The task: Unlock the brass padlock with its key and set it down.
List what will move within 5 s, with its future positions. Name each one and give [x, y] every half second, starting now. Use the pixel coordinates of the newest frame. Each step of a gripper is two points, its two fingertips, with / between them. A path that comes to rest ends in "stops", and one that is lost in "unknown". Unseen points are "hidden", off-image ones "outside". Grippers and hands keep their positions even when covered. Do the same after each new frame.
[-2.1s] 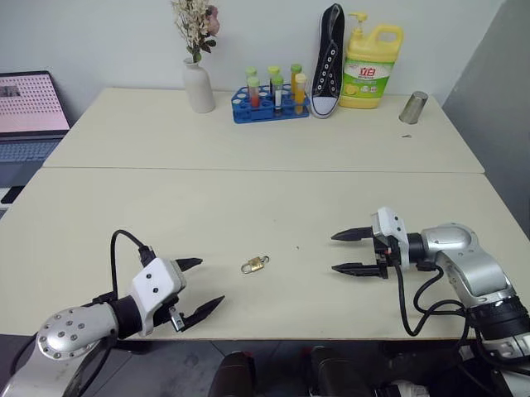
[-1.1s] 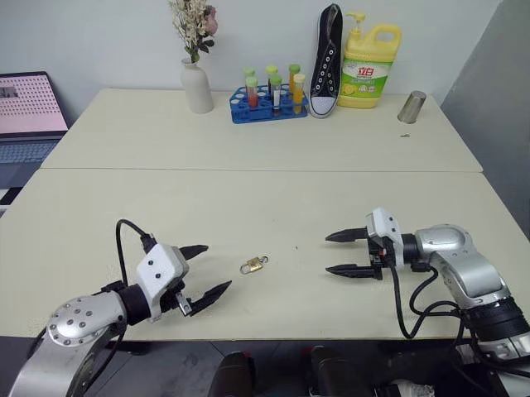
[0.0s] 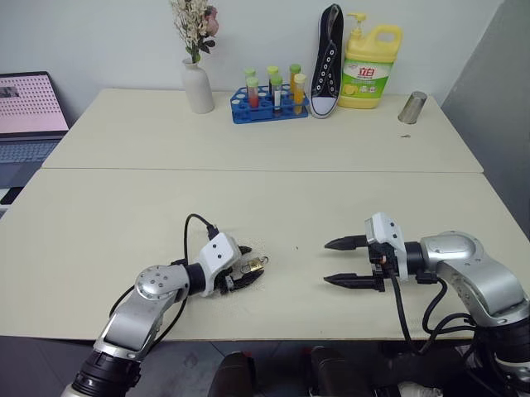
brass padlock: [253, 265] [261, 248] [273, 235] [281, 235] [280, 233] [278, 235] [278, 235] [278, 234] [279, 233] [279, 235] [281, 237]
small silver key: [263, 260] [273, 245] [286, 233] [295, 235] [295, 232] [292, 234] [291, 234] [291, 233] [292, 233] [293, 235] [294, 237]
left gripper: [252, 249]/[264, 270] [268, 241]/[270, 254] [282, 227]/[281, 240] [291, 228]/[289, 239] [291, 224]/[289, 237] [288, 227]/[285, 240] [288, 227]/[285, 240] [288, 226]/[285, 239] [290, 225]/[286, 238] [289, 227]/[286, 240] [291, 230]/[287, 241]
right gripper: [324, 246]/[323, 279] [321, 237]/[318, 269] [312, 228]/[307, 257] [300, 225]/[294, 250] [295, 223]/[288, 246] [294, 227]/[290, 238] [294, 226]/[290, 238] [295, 224]/[290, 240] [292, 229]/[290, 238] [291, 235]/[290, 238] [292, 237]/[291, 241]

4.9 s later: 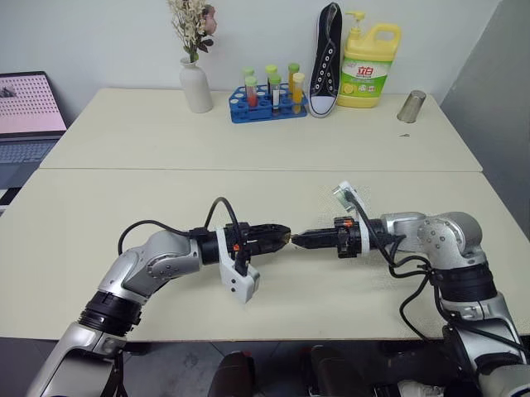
left gripper: [291, 230]/[287, 241] [290, 230]/[286, 241] [289, 230]/[286, 241] [289, 231]/[286, 242] [290, 232]/[287, 243] [291, 230]/[288, 242] [292, 228]/[289, 241] [293, 227]/[290, 241] [293, 228]/[289, 243] [292, 229]/[288, 244] [283, 211]/[286, 242]
right gripper: [292, 237]/[291, 241] [291, 237]/[290, 241] [291, 237]/[290, 241] [291, 238]/[290, 241] [291, 239]/[290, 242] [292, 233]/[289, 245] [293, 226]/[287, 247] [290, 222]/[284, 247] [285, 229]/[281, 243] [282, 232]/[279, 240] [283, 228]/[281, 236]

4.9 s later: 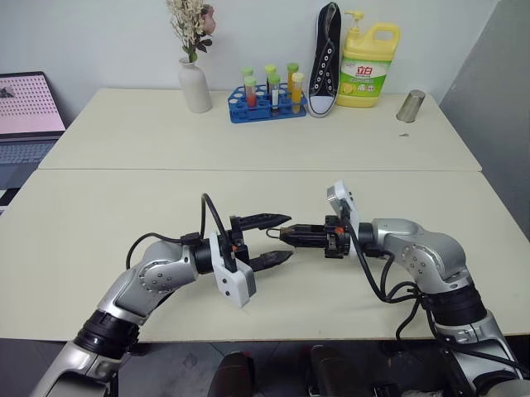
brass padlock: [281, 234] [291, 222] [290, 222] [290, 222] [290, 222] [290, 222] [291, 222] [291, 221] [291, 220] [295, 237] [296, 246]
left gripper: [291, 218]/[293, 252] [248, 185]/[258, 203] [269, 205]/[271, 213] [278, 216]/[278, 220] [279, 218]/[278, 221] [284, 218]/[283, 221] [288, 216]/[287, 220] [286, 214]/[286, 217] [281, 216]/[280, 219] [267, 240]/[270, 272] [265, 238]/[272, 283]
right gripper: [281, 230]/[279, 238] [291, 218]/[290, 227] [291, 218]/[289, 226] [291, 218]/[288, 226] [291, 218]/[288, 226] [291, 218]/[289, 226] [291, 218]/[289, 227] [291, 218]/[289, 227] [291, 218]/[289, 227] [297, 234]/[295, 243] [299, 244]/[296, 252]

